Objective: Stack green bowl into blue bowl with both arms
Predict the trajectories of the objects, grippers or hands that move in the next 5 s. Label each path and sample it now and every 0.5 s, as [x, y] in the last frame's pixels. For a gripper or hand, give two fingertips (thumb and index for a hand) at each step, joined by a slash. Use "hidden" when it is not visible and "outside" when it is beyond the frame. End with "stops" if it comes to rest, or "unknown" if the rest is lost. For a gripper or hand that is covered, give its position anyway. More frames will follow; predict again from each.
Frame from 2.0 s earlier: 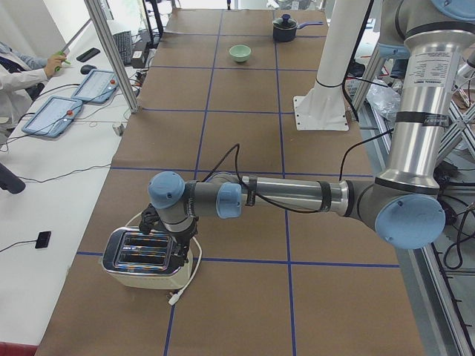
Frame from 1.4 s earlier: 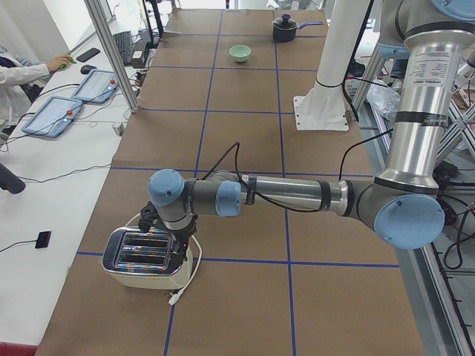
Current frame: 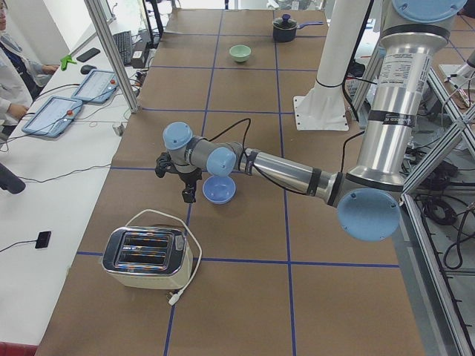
blue bowl: [219, 189] [219, 189] [219, 189] [219, 189] [219, 189] [218, 173] [217, 149] [216, 124] [222, 111] [230, 106] [232, 105]
hand on the left: [27, 108]/[28, 113] [23, 107]/[27, 112] [23, 104]/[26, 109] [23, 100]/[26, 105] [24, 96]/[26, 101] outside outside outside outside outside outside
robot's left gripper: [194, 201]/[200, 181] [198, 212]/[203, 192] [212, 213]/[216, 193] [218, 210]/[220, 196] [219, 204]/[219, 202] [216, 189]/[216, 188] [210, 157]/[210, 157] [219, 129]/[218, 128] [229, 119]/[229, 118] [235, 114]/[235, 113] [239, 113]/[239, 113]

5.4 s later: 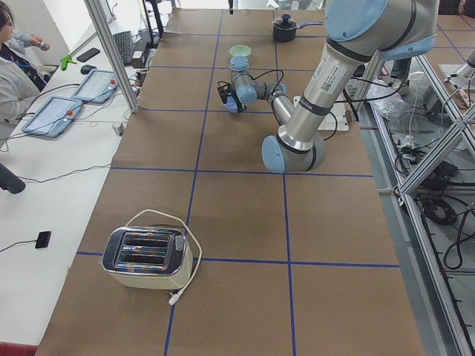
hand on the left: outside outside [49, 63]/[53, 65] [49, 66]/[54, 69] [50, 70]/[54, 73] [50, 73]/[55, 76] [50, 71]/[55, 73] outside outside outside [9, 27]/[4, 23]
hand on the right: [40, 41]/[45, 44] [44, 49]/[49, 52] [47, 57]/[53, 59] [49, 60]/[55, 62] [50, 63]/[56, 65] stops
robot's left gripper: [239, 112]/[239, 111] [236, 114]/[236, 114] [235, 113]/[235, 113] [235, 116]/[232, 106] [226, 116]/[223, 101] [209, 126]/[210, 111] [204, 141]/[207, 125] [204, 144]/[207, 129] stops
robot's right gripper: [231, 14]/[230, 9] [231, 14]/[230, 10] [231, 14]/[230, 10] [232, 14]/[230, 10] [237, 15]/[234, 13] [240, 27]/[237, 25] [237, 36]/[234, 33] [233, 46]/[231, 42] [233, 51]/[231, 48] stops

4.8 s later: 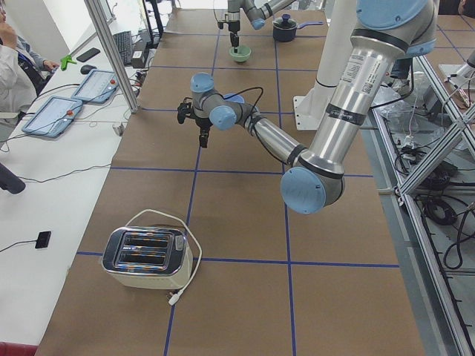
green bowl: [240, 53] [239, 54] [239, 55] [238, 55] [237, 55] [235, 55] [230, 58] [224, 60] [225, 68] [228, 79] [231, 91]
robot's left gripper: [204, 147]/[207, 131] [204, 148]/[207, 132] [204, 148]/[207, 132] [204, 148]/[207, 133] [204, 148]/[207, 132] [204, 147]/[207, 132] [198, 149]/[202, 133] [191, 161]/[197, 145] [188, 168]/[195, 152] stops
robot's right gripper: [235, 53]/[233, 50] [235, 52]/[234, 51] [235, 52]/[234, 51] [235, 52]/[235, 51] [234, 51]/[234, 51] [232, 51]/[232, 51] [225, 51]/[225, 51] [221, 53]/[220, 53] [223, 70]/[223, 70] [226, 79]/[226, 78] [229, 85]/[229, 85]

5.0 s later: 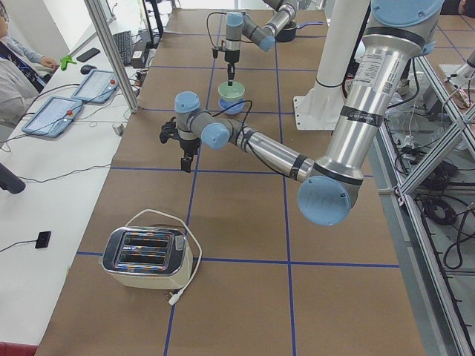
green bowl: [231, 91] [231, 93] [231, 95] [230, 96] [230, 98] stops
hand on the left: outside outside [89, 56]/[97, 52] [90, 57]/[99, 52] [91, 57]/[100, 51] [79, 63]/[86, 62] [66, 70]/[71, 73] [67, 69]/[73, 72] [76, 66]/[82, 67] [84, 64]/[92, 61] [91, 62]/[100, 56]
robot's right gripper: [229, 86]/[229, 85] [229, 88]/[229, 87] [229, 90]/[228, 89] [229, 91]/[229, 90] [228, 92]/[228, 91] [228, 92]/[228, 92] [229, 94]/[229, 93] [229, 94]/[229, 94] [229, 95]/[229, 94] [229, 94]/[228, 89] [218, 69]/[217, 64]

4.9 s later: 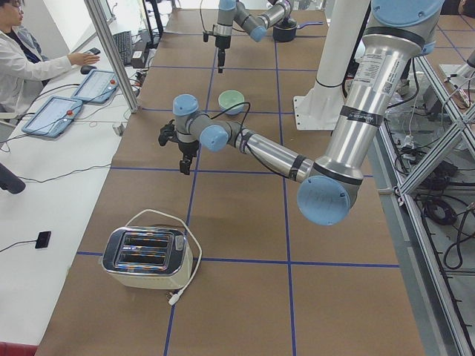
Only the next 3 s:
robot's left gripper: [187, 174]/[194, 158] [186, 175]/[193, 158] [175, 186]/[184, 168] [171, 201]/[180, 180] [185, 224]/[193, 201] [199, 240]/[206, 216] [207, 255]/[214, 229]
robot's right gripper: [220, 77]/[219, 71] [210, 50]/[211, 46] [211, 36]/[210, 30] [220, 25]/[221, 19] [233, 14]/[233, 8] [242, 4]/outside [246, 5]/outside

